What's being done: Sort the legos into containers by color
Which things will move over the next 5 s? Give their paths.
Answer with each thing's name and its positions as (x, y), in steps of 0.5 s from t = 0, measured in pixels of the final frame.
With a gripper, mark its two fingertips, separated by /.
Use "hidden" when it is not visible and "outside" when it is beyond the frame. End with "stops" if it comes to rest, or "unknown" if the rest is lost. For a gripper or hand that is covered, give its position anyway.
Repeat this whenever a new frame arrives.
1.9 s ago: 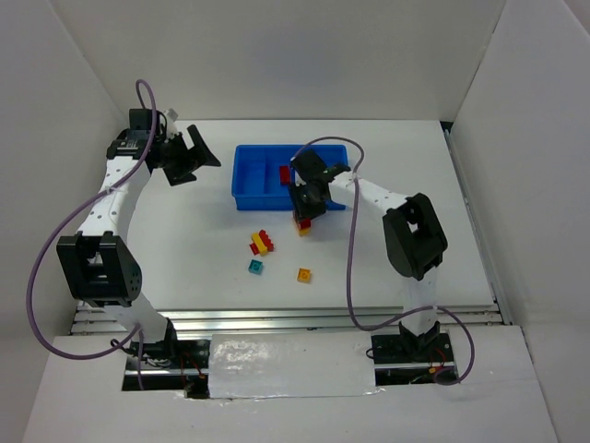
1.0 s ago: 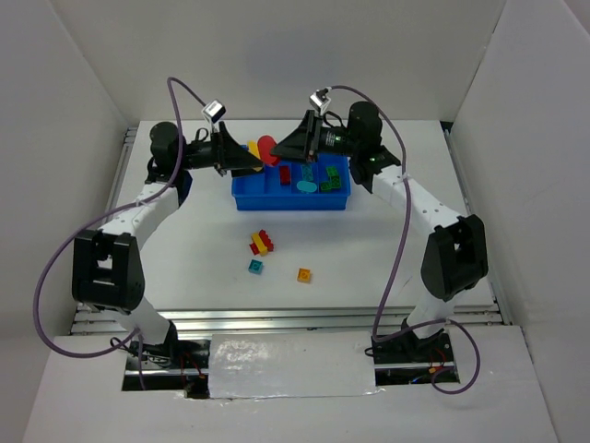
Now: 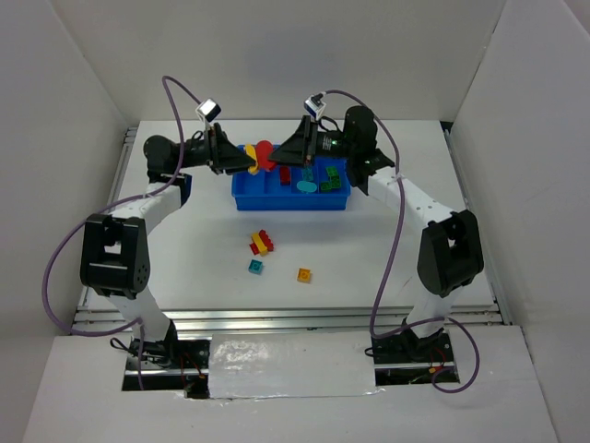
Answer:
red oval lego: (265, 155) (286, 148) (288, 148) (280, 176) (277, 189) (277, 189) (275, 189) (271, 189) stops
yellow oval lego: (251, 159) (238, 146) (234, 152) (234, 158) (250, 162) (254, 144) (245, 157) (242, 169) stops
robot's left gripper: (256, 164)/(254, 160) (241, 153)/(240, 150) (237, 156)/(242, 153) (234, 164)/(240, 161) (248, 163)/(252, 161) (262, 155)/(267, 152) (238, 169)/(247, 166) (233, 175)/(256, 167) (222, 149)/(247, 139) (186, 193)/(213, 181) (183, 190)/(211, 178)
robot's right gripper: (270, 157)/(271, 160) (294, 151)/(296, 155) (286, 137)/(294, 140) (270, 169)/(286, 174) (269, 152)/(283, 163) (273, 130)/(273, 138) (307, 160)/(329, 166) (303, 214)/(329, 212) (296, 245)/(322, 241) (297, 273)/(321, 268) (295, 274)/(311, 272)

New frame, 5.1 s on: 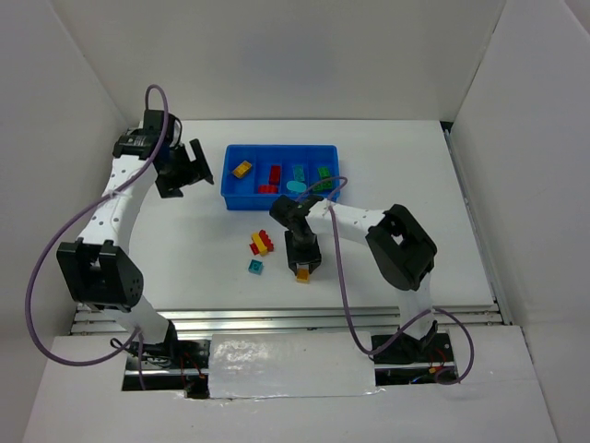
yellow square lego: (302, 275) (291, 255) (260, 169) (251, 163) (245, 180) (247, 175) stops
robot's left gripper: (182, 194)/(211, 181) (178, 198)/(207, 185) (168, 198)/(196, 183) (171, 211)/(199, 197) (173, 208)/(200, 194) (164, 205)/(192, 190) (147, 212)/(173, 192) (160, 210)/(185, 191) (163, 209)/(189, 190) stops
robot's right gripper: (297, 273)/(310, 272) (293, 265)/(304, 264) (256, 161)/(267, 162) (248, 157)/(257, 158) (235, 165)/(254, 168) (247, 184)/(271, 178) (246, 280)/(263, 257) (254, 287)/(270, 266) (252, 282)/(268, 261) (252, 269)/(261, 257) (244, 269)/(252, 261)

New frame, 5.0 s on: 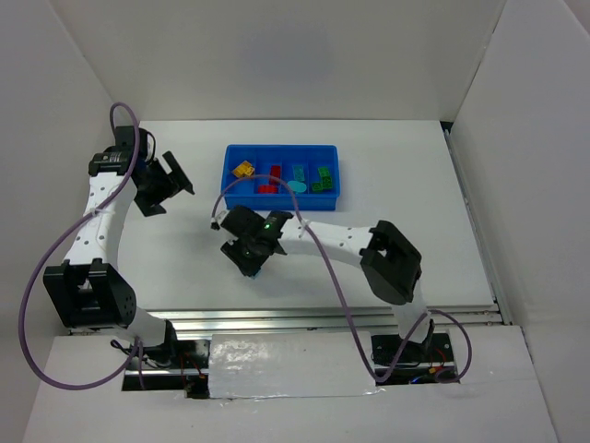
teal square lego: (254, 271) hidden (301, 168) hidden hidden (300, 183) (300, 183) hidden hidden hidden (300, 183)
long yellow lego: hidden (257, 238) (257, 238) (257, 238) (257, 238) (257, 238) (261, 238) (265, 232) (250, 197) (255, 192) (259, 186)
red curved lego: hidden (265, 237) (265, 237) (265, 237) (265, 237) (265, 237) (268, 236) (273, 230) (259, 197) hidden (267, 183)
robot's left gripper: (165, 210)/(191, 192) (167, 207)/(192, 189) (173, 213)/(199, 197) (173, 213)/(200, 196) (169, 211)/(196, 194) (171, 211)/(197, 194) (173, 213)/(199, 196) (189, 207)/(213, 191) (246, 185)/(259, 166) stops
robot's right gripper: (245, 272)/(252, 264) (272, 154)/(283, 153) (292, 167)/(307, 167) (273, 178)/(296, 176) (253, 235)/(272, 229) (258, 249)/(279, 242) (258, 242)/(273, 238) (263, 237)/(277, 234) (248, 202)/(263, 200) (252, 194)/(268, 193) (253, 187)/(268, 187)

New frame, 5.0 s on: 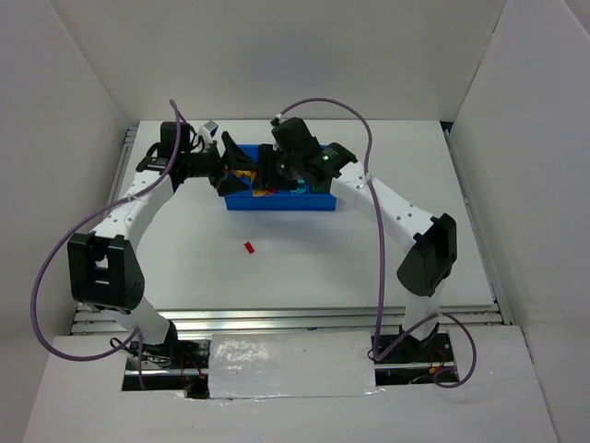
long yellow lego: (259, 186) (255, 187) (254, 188) (260, 185) (254, 174) (243, 143) (226, 145) (226, 150) (235, 156) (238, 164) (236, 165)
red curved lego: (267, 183) (264, 182) (265, 184) (270, 180) (272, 172) (281, 154) (277, 155) (266, 170) (263, 174) stops
robot's left gripper: (249, 187)/(261, 168) (254, 178)/(259, 171) (256, 178)/(260, 172) (263, 173)/(261, 166) (262, 171)/(260, 167) (243, 143)/(245, 139) (221, 141)/(230, 137) (221, 143)/(229, 138) (228, 141)/(237, 138) (232, 163)/(250, 157) (191, 145)/(218, 132)
robot's right gripper: (254, 187)/(269, 187) (248, 188)/(265, 188) (259, 195)/(277, 201) (259, 179)/(265, 184) (261, 178)/(262, 181) (290, 156)/(295, 160) (270, 154)/(279, 157) (258, 163)/(280, 169) (300, 116)/(326, 127) (312, 160)/(340, 167) (256, 209)/(282, 200)

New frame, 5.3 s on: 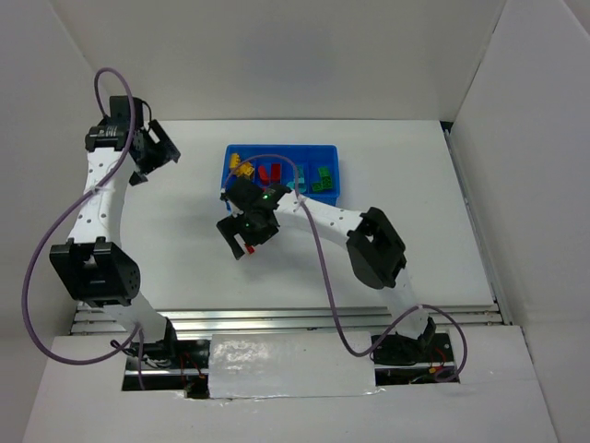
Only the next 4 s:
small flat red lego: (249, 247) (249, 247) (250, 247) (247, 236) (268, 191) (281, 162) hidden hidden hidden
robot's right gripper: (238, 257)/(260, 242) (241, 251)/(261, 237) (247, 250)/(256, 244) (247, 248)/(251, 245) (277, 159)/(281, 159) (277, 163)/(281, 163) (268, 167)/(283, 168) (271, 141)/(300, 144) (362, 113)/(399, 122)

